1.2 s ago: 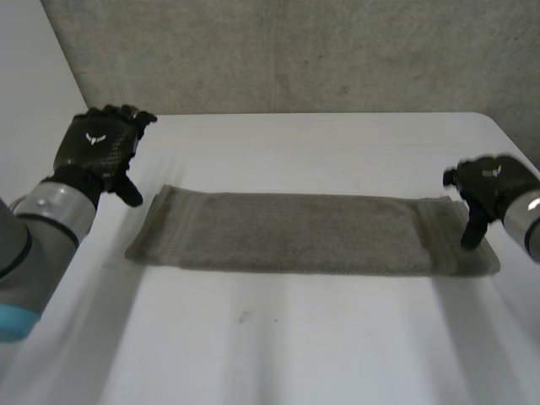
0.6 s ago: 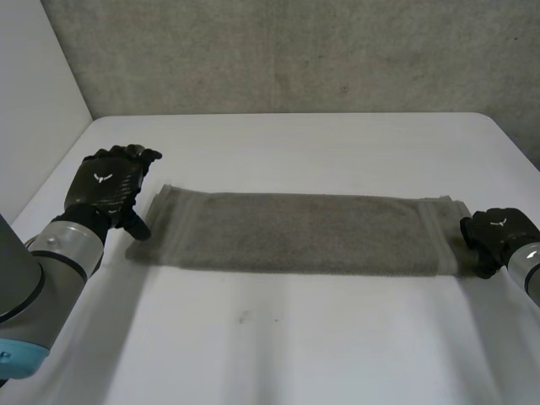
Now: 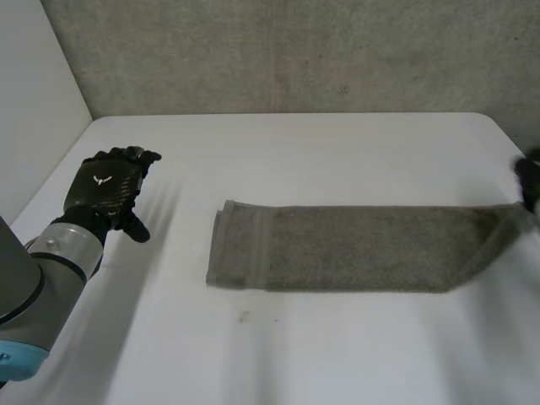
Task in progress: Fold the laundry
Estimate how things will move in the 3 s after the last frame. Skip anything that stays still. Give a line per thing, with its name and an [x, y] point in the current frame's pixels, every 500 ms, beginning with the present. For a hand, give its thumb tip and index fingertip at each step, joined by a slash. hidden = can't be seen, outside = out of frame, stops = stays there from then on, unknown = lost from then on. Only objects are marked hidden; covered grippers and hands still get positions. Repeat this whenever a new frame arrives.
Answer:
grey towel: [359, 246] [302, 243] [303, 246] [300, 243] [253, 246] [257, 250] [260, 253]
left robot hand: [145, 239]/[159, 157] [146, 241]/[161, 159] [165, 250]/[185, 168] [176, 259]/[199, 177] [167, 246]/[187, 160] [203, 271]/[215, 194] [224, 285]/[231, 214]
right robot hand: [534, 214]/[526, 205] [224, 256]/[205, 237] [354, 243]/[327, 172] [399, 262]/[387, 233] [217, 300]/[189, 267] [264, 285]/[240, 234] [292, 276]/[271, 214]

